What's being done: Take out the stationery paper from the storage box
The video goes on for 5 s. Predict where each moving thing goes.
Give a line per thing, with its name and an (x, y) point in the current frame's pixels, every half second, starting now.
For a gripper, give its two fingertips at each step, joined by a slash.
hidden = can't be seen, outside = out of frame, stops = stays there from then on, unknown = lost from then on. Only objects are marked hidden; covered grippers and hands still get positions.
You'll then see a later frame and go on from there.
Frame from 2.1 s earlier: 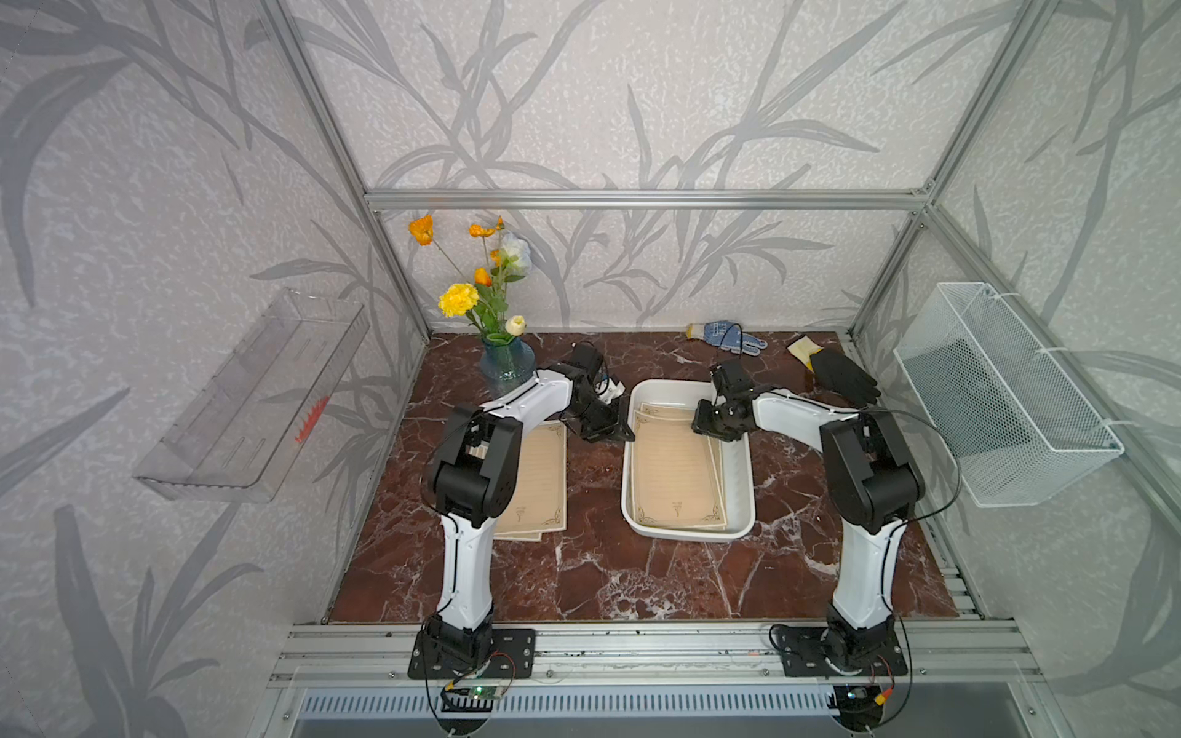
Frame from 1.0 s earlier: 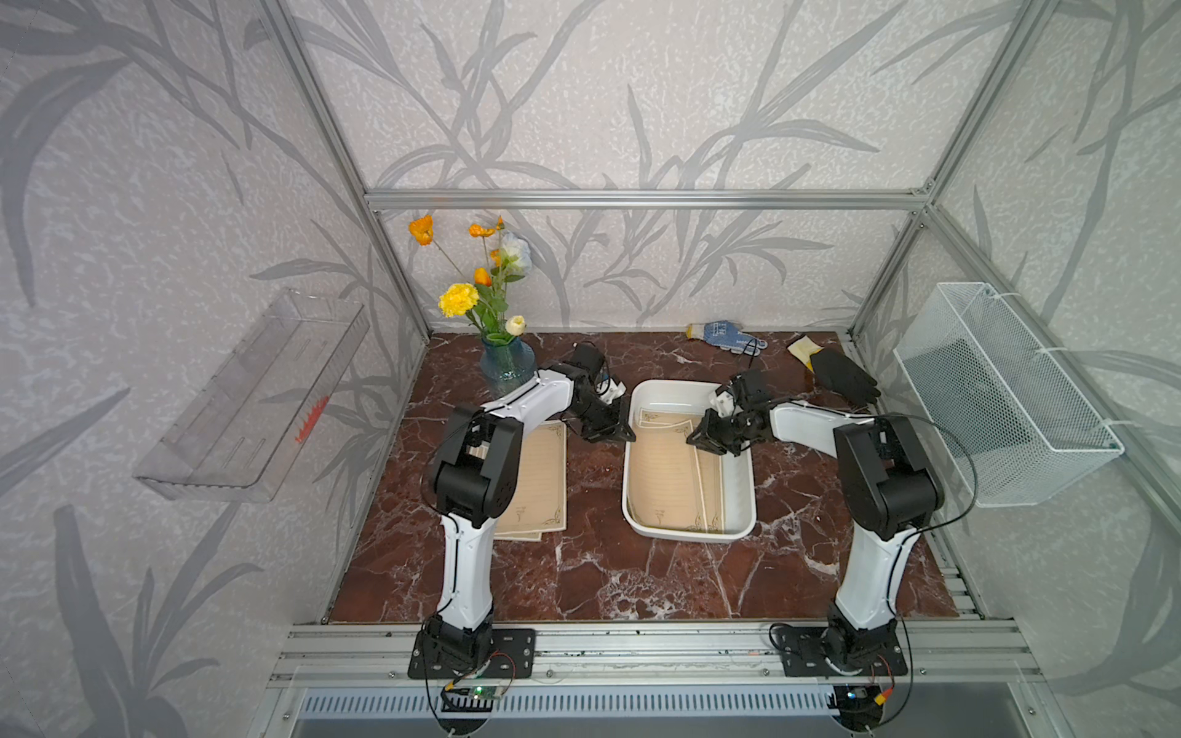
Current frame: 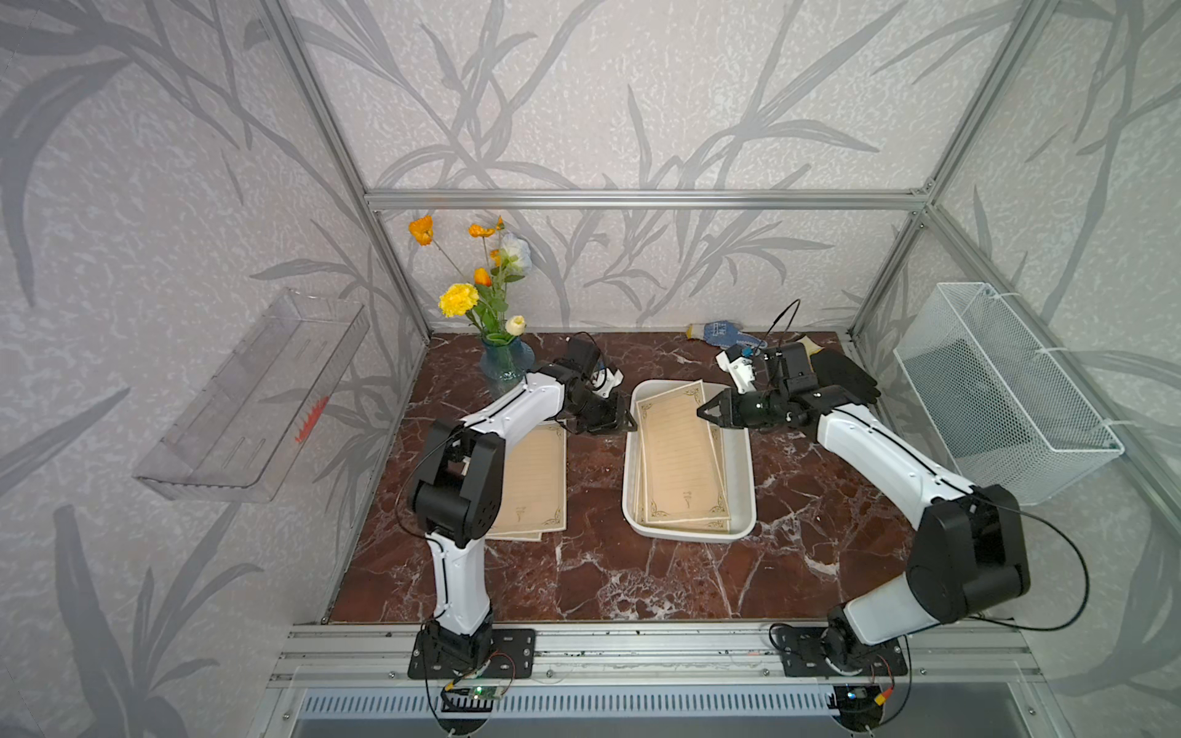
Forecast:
beige stationery sheet: (679, 454) (695, 415) (685, 417) (679, 416) (671, 414) (665, 424) (611, 424) (539, 447) (516, 471) (521, 480) (525, 484)
robot's left gripper: (622, 430)/(635, 427) (621, 384)/(632, 387) (635, 393)/(639, 401) (630, 418)/(630, 419) (623, 427)/(623, 428) (617, 424)/(617, 426) (451, 341)/(509, 340) (352, 360)/(423, 338) (385, 363)/(452, 349) (392, 365)/(457, 352) (408, 364)/(470, 354)
robot's right gripper: (697, 411)/(697, 411) (720, 392)/(720, 392) (730, 408)/(730, 408) (733, 418)/(736, 401) (725, 431)/(727, 405) (700, 430)/(700, 430) (630, 427)/(630, 427) (531, 435)/(531, 435) (524, 455)/(524, 455) (537, 462)/(548, 466) (542, 458)/(582, 461)

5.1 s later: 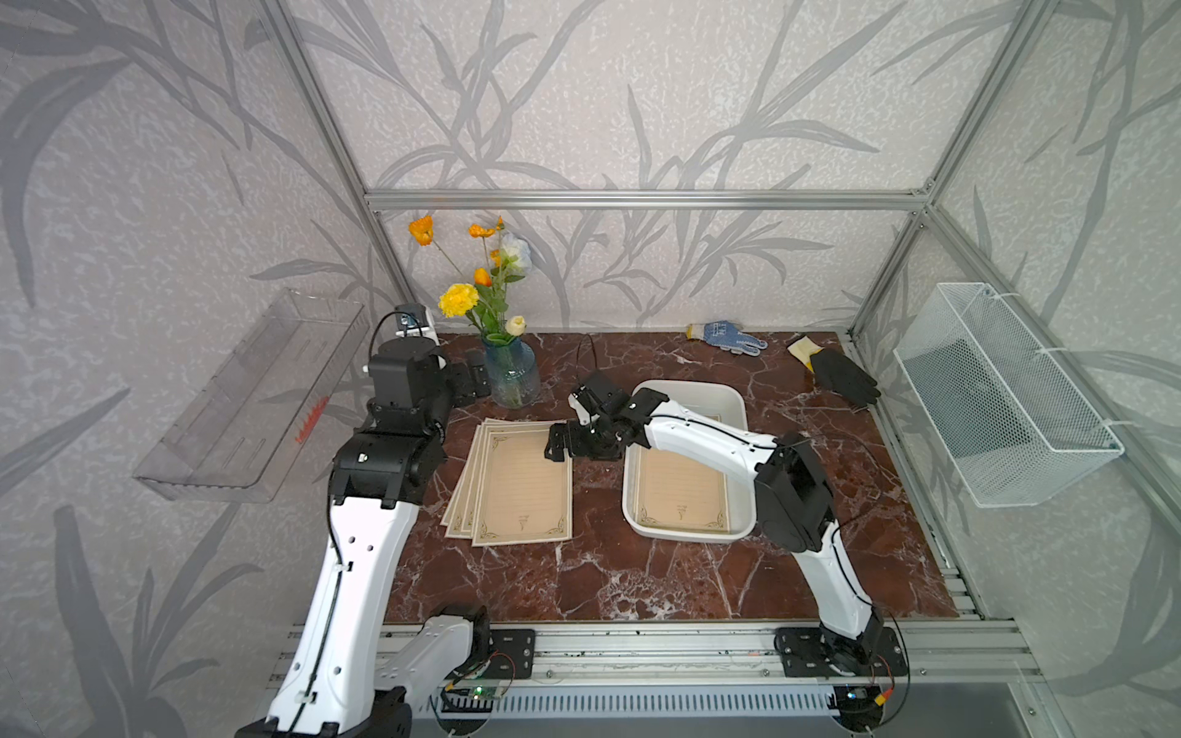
robot's left gripper: (412, 364)/(473, 354) (460, 367)/(507, 365) (560, 387)/(597, 392) (597, 423)/(623, 420) (619, 443)/(636, 441) stops
robot's right gripper: (543, 452)/(583, 453) (554, 433)/(595, 424) (672, 412)/(707, 405) (703, 437)/(728, 435) (707, 452)/(733, 452) (702, 458)/(727, 460) (699, 459)/(725, 461) (698, 460)/(723, 462) (694, 455)/(719, 458) stops

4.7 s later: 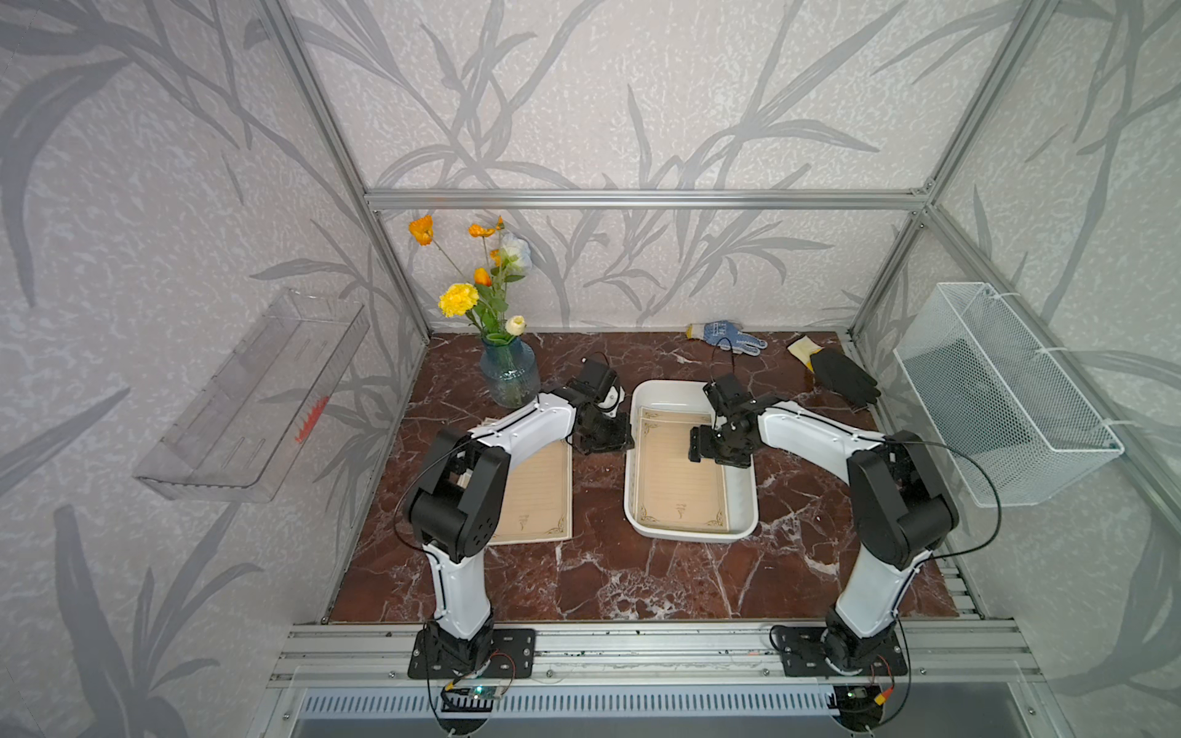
robot's right gripper: (689, 454)/(720, 459) (690, 447)/(725, 452) (689, 457)/(722, 463) (687, 456)/(718, 462) (690, 458)/(723, 464) (689, 458)/(719, 464) (687, 453)/(712, 459) (678, 450)/(701, 456) (682, 455)/(711, 462) (680, 431)/(712, 430) (678, 429)/(712, 418)

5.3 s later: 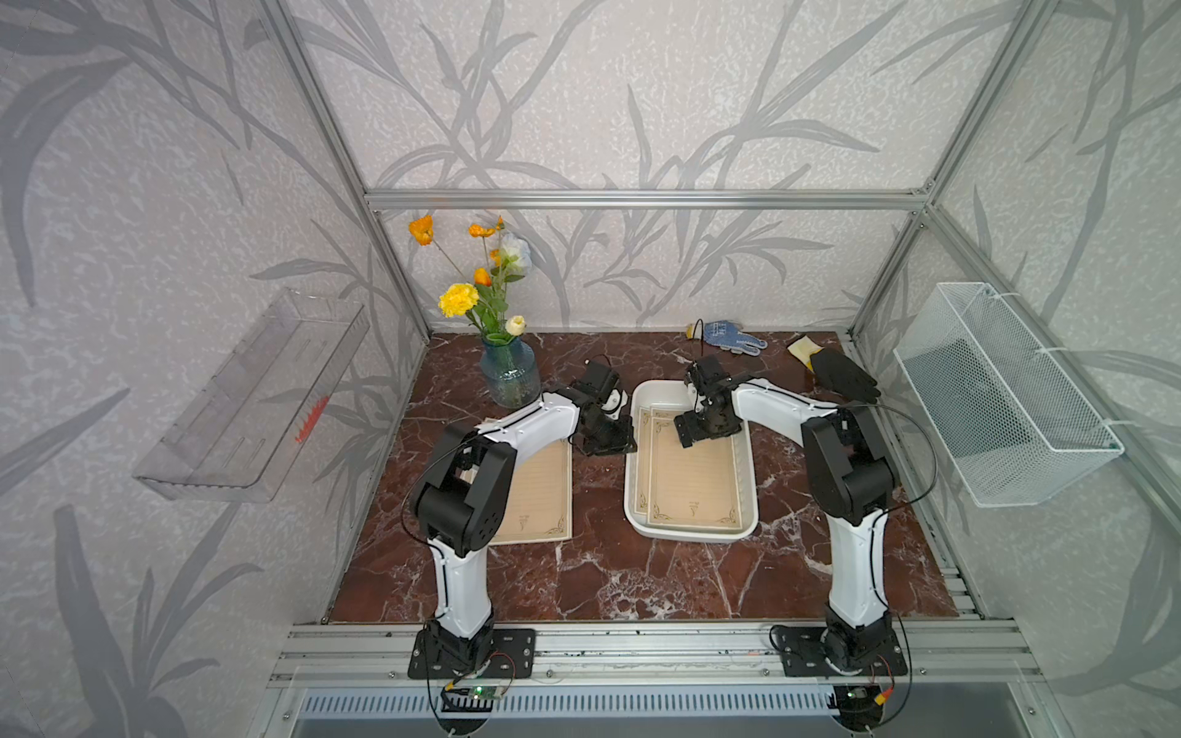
robot's left gripper: (625, 450)/(635, 449) (626, 450)/(635, 449) (625, 450)/(635, 449) (617, 428)/(629, 427) (658, 432)/(676, 431) (645, 451)/(668, 449) (649, 458)/(669, 456) (663, 458)/(677, 456) (668, 459)/(680, 456) stops
robot's right gripper: (679, 436)/(713, 428) (671, 431)/(704, 427) (671, 415)/(706, 411) (692, 434)/(731, 431) (733, 453)/(772, 460) (717, 454)/(752, 463) (711, 457)/(745, 467) (708, 457)/(739, 467) (717, 446)/(749, 454) (715, 446)/(747, 453) (711, 445)/(740, 452)

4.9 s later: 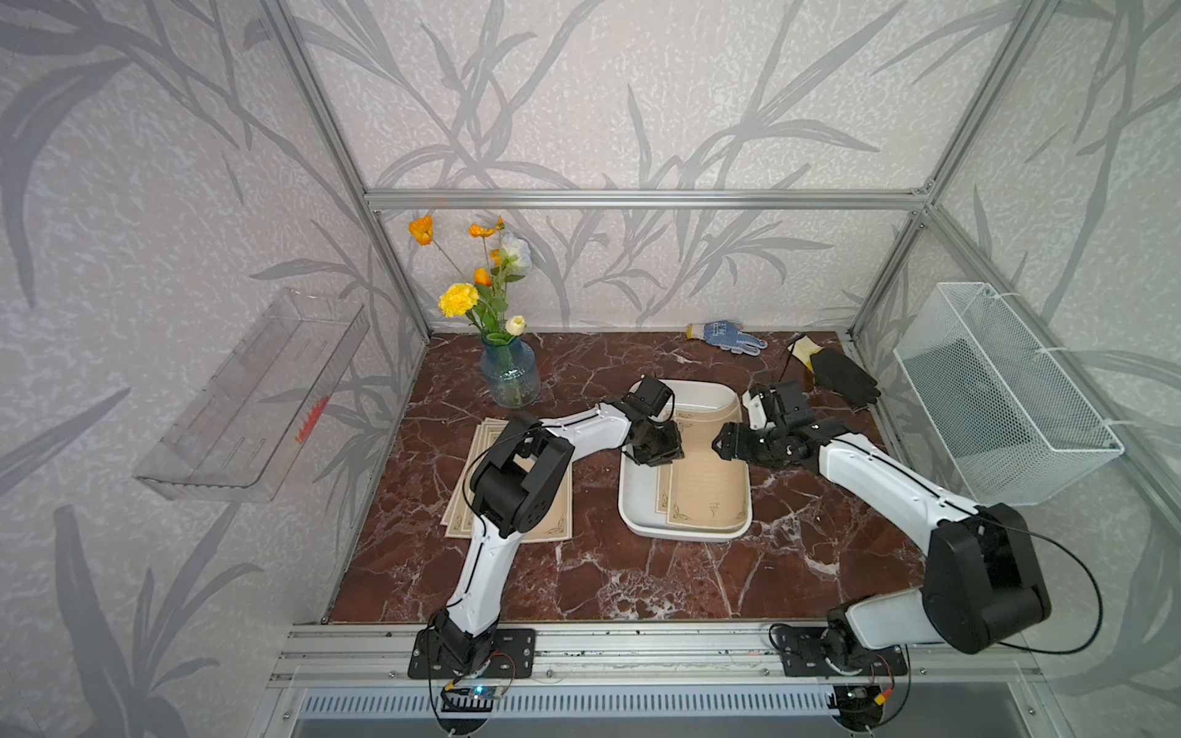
robot's left gripper: (673, 461)/(683, 457) (673, 461)/(683, 457) (673, 461)/(683, 457) (674, 461)/(684, 457) (675, 461)/(685, 457) (675, 461)/(685, 457) (675, 461)/(685, 457) (675, 461)/(685, 457) (667, 462)/(687, 453) (642, 421)/(668, 409) (655, 467)/(685, 463)
robot's right gripper: (712, 444)/(741, 451) (707, 446)/(739, 453) (707, 446)/(742, 453) (729, 463)/(757, 470) (728, 508)/(750, 513) (732, 516)/(746, 519) (732, 513)/(745, 516) (742, 517)/(742, 517) (739, 503)/(739, 503) (727, 476)/(727, 476) (750, 485)/(750, 485)

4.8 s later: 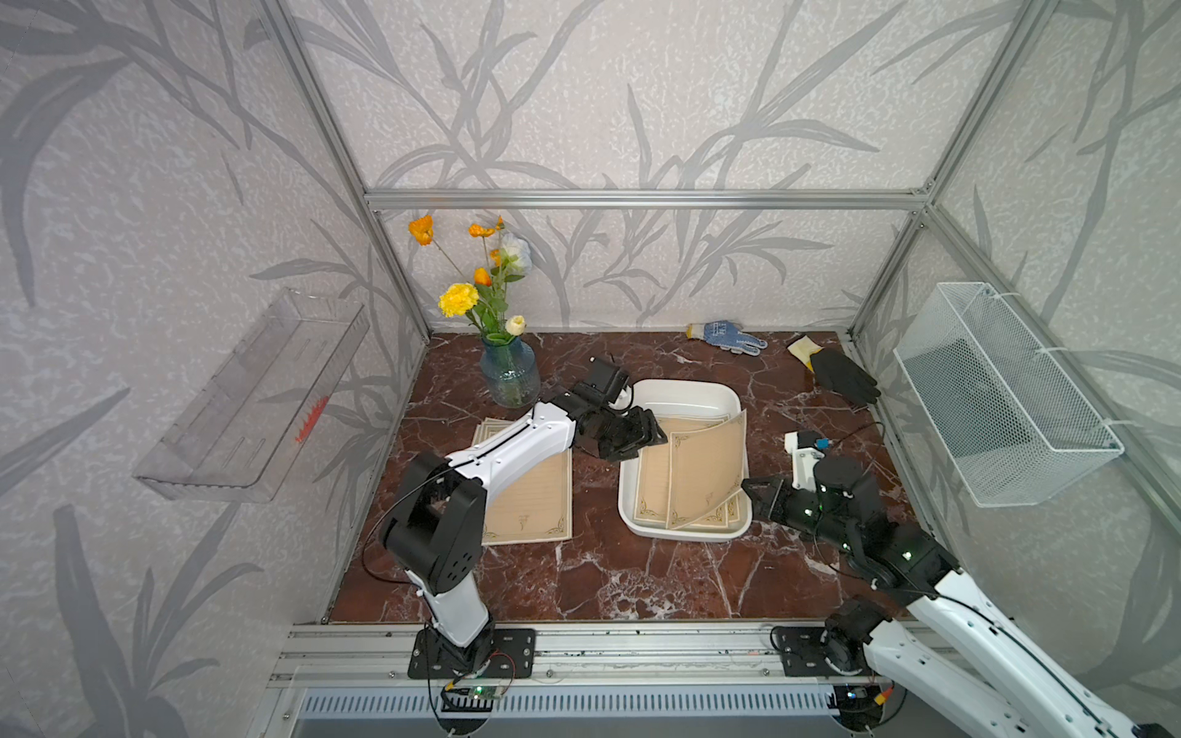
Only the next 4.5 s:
beige stationery sheet: (707, 470) (710, 472) (714, 471) (723, 465) (725, 459) (690, 469) (696, 464) (701, 459) (675, 403) (629, 395)
robot's left gripper: (640, 453)/(666, 441) (678, 483)/(709, 511) (700, 487)/(725, 522) (710, 484)/(718, 494) (703, 461)/(704, 462) (683, 473)/(683, 474) (688, 477)/(688, 477) (685, 469)/(687, 478) (569, 423)/(618, 471) (538, 388)/(570, 389)
robot's right gripper: (742, 483)/(742, 483) (747, 484)/(747, 484) (748, 480)/(748, 480) (748, 478)/(748, 478) (757, 460)/(783, 486) (736, 435)/(751, 473) (727, 453)/(737, 486) (721, 444)/(721, 444) (673, 362)/(673, 362) (637, 383)/(637, 383)

